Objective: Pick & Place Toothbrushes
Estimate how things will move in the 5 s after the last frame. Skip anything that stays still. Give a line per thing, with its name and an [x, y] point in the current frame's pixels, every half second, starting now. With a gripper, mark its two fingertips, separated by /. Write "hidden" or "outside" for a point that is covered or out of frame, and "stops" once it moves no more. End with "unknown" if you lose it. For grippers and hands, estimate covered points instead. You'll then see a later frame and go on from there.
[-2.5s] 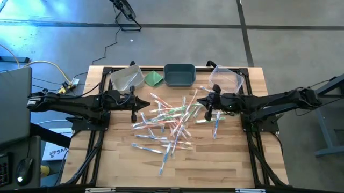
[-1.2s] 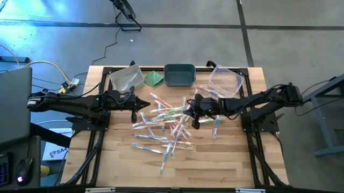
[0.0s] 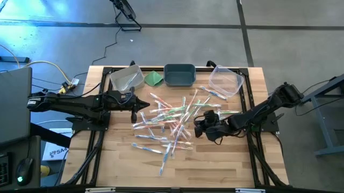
blue wrapped toothbrush: [217, 125] [217, 125] [217, 125] [217, 125] [217, 125] [217, 125] [216, 125] [214, 126] [212, 121] [206, 104] [197, 94]
green wrapped toothbrush: [227, 112] [227, 112] [227, 112] [227, 112] [226, 112] [226, 112] [224, 112] [220, 113] stops
robot's left gripper: [150, 105]/[150, 105] [149, 106]/[149, 106] [149, 106]/[149, 106] [149, 106]/[149, 106] [149, 106]/[149, 106] [149, 106]/[149, 107] [148, 107]/[148, 107] [148, 107]/[148, 107] [148, 107]/[148, 107] [149, 101]/[149, 102] [151, 96]/[151, 97]
robot's right gripper: [195, 122]/[195, 122] [208, 125]/[208, 125] [212, 128]/[212, 128] [218, 128]/[218, 128] [215, 126]/[219, 126] [213, 127]/[217, 126] [216, 127]/[217, 127] [217, 130]/[218, 130] [215, 127]/[215, 127] [208, 111]/[208, 111] [197, 100]/[197, 99]

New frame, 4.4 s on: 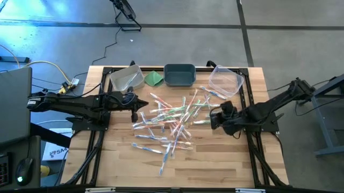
blue wrapped toothbrush: [209, 106] [197, 96] [194, 88] [188, 86] [176, 91] [174, 93] stops
robot's left gripper: [149, 103]/[149, 103] [151, 97]/[151, 98] [154, 96]/[154, 96] [154, 95]/[154, 95] [158, 88]/[158, 91] [166, 85]/[167, 90] [169, 85]/[170, 90] [171, 86]/[171, 92] stops
robot's right gripper: [210, 114]/[211, 113] [199, 102]/[199, 101] [197, 93]/[197, 93] [188, 91]/[188, 90] [176, 94]/[176, 93] [175, 96]/[175, 95] stops

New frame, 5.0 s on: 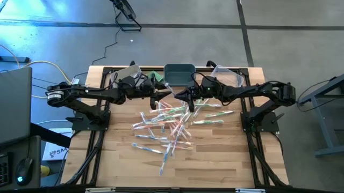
blue wrapped toothbrush: [174, 94] [174, 94] [170, 91] [166, 89] [160, 84] [143, 75] [133, 77] [129, 81] stops
robot's left gripper: [171, 88]/[172, 93] [174, 89]/[174, 93] [174, 90]/[174, 91] [174, 91]/[174, 92] [159, 77]/[160, 78] [146, 69]/[146, 69] [133, 65]/[134, 65] [131, 67]/[131, 68] [128, 69]/[130, 70] [128, 69]/[133, 71] [136, 70]/[139, 71]
robot's right gripper: [175, 96]/[175, 96] [174, 97]/[174, 97] [174, 97]/[175, 97] [177, 101]/[177, 96] [192, 98]/[193, 90] [190, 97]/[193, 90] [188, 102]/[191, 95] [188, 110]/[189, 102] [188, 112]/[189, 104] [188, 112]/[189, 104] [187, 113]/[187, 106]

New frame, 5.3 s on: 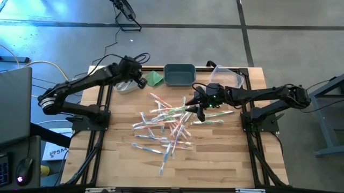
robot's left gripper: [142, 73]/[143, 73] [146, 81]/[146, 81] [142, 85]/[142, 85] [141, 86]/[141, 87] [142, 87]/[142, 87] stops
robot's right gripper: [185, 109]/[185, 105] [183, 103]/[183, 102] [190, 100]/[190, 100] [197, 95]/[197, 95] [197, 96]/[197, 96] [197, 98]/[197, 98] [197, 99]/[197, 99] [195, 102]/[195, 102] [200, 102]/[200, 102] [200, 105]/[200, 104] [198, 107]/[200, 103]

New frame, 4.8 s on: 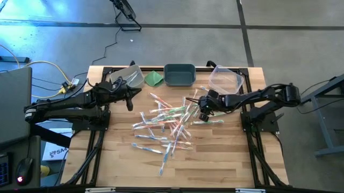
green wrapped toothbrush: [207, 105] [206, 106] [205, 107] [204, 98] [204, 89] [209, 81] [214, 73] [219, 68] [221, 69] [223, 70] [222, 74]
robot's left gripper: [141, 89]/[141, 89] [141, 90]/[141, 90] [141, 90]/[141, 90] [141, 90]/[141, 90] [141, 90]/[141, 90] [141, 90]/[141, 90] [139, 81]/[139, 81] stops
robot's right gripper: [199, 108]/[201, 104] [199, 107]/[200, 104] [198, 106]/[199, 105] [198, 97]/[198, 97] [201, 88]/[201, 88] [206, 76]/[207, 76] [213, 69]/[213, 68] [217, 65]/[217, 65] [220, 64]/[220, 64] [224, 67]/[225, 67] [225, 70]/[225, 70]

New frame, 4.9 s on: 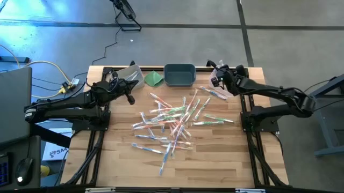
robot's right gripper: [224, 70]/[225, 70] [224, 73]/[224, 73] [223, 73]/[226, 72] [220, 72]/[224, 71] [212, 73]/[215, 71] [202, 82]/[204, 80] [197, 79]/[200, 77] [194, 84]/[196, 82] [194, 86]/[195, 85] [193, 87]/[194, 87] [192, 88]/[192, 88]

